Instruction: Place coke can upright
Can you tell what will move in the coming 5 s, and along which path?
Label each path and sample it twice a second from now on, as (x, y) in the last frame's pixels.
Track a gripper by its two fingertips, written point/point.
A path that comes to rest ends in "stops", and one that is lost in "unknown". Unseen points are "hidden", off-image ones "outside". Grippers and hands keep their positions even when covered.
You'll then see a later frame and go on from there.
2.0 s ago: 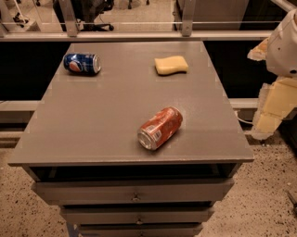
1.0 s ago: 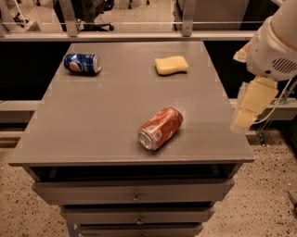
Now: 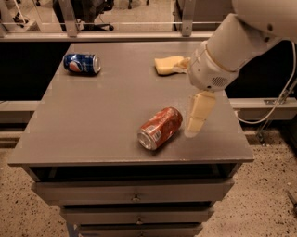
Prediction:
red coke can: (160, 128) (160, 128) (160, 128) (161, 129) (161, 130) (163, 114) (166, 104) (162, 101) (151, 87) (148, 67) (148, 64)
robot gripper: (189, 135)/(174, 69) (182, 142)/(154, 78) (178, 149)/(144, 90) (177, 143)/(152, 101) (176, 137)/(160, 112) (178, 124)/(163, 99) (182, 114)/(168, 89) (178, 109)/(163, 85) (169, 92)/(150, 69) (165, 67)/(140, 46) (166, 62)/(139, 42)

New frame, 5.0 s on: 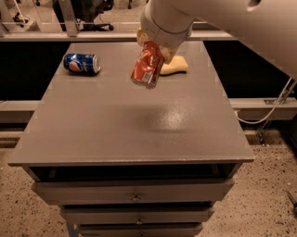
red coke can: (148, 64) (149, 58) (152, 51) (150, 44) (149, 37) (151, 42) (157, 52) (160, 61) (158, 67) (153, 70) (148, 75)
robot gripper: (166, 62)/(139, 42) (166, 56)/(138, 38) (165, 50)/(139, 37) (163, 43)/(136, 30) (161, 36)/(134, 23) (162, 38)/(135, 29) (166, 45)/(142, 40) (166, 50)/(145, 50) (161, 51)/(142, 57) (152, 53)/(137, 60) (145, 57)/(133, 67)

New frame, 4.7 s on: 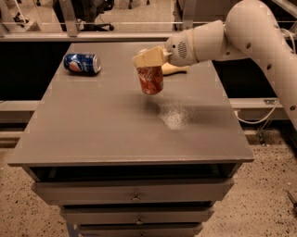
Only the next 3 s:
red coke can: (149, 72) (147, 76) (148, 82) (150, 87) (152, 90) stops
robot gripper: (147, 53)/(134, 62) (144, 58)/(133, 69) (144, 64)/(135, 75) (147, 67)/(138, 82) (149, 68)/(142, 90) (165, 53)/(156, 79) (180, 39)/(170, 69)

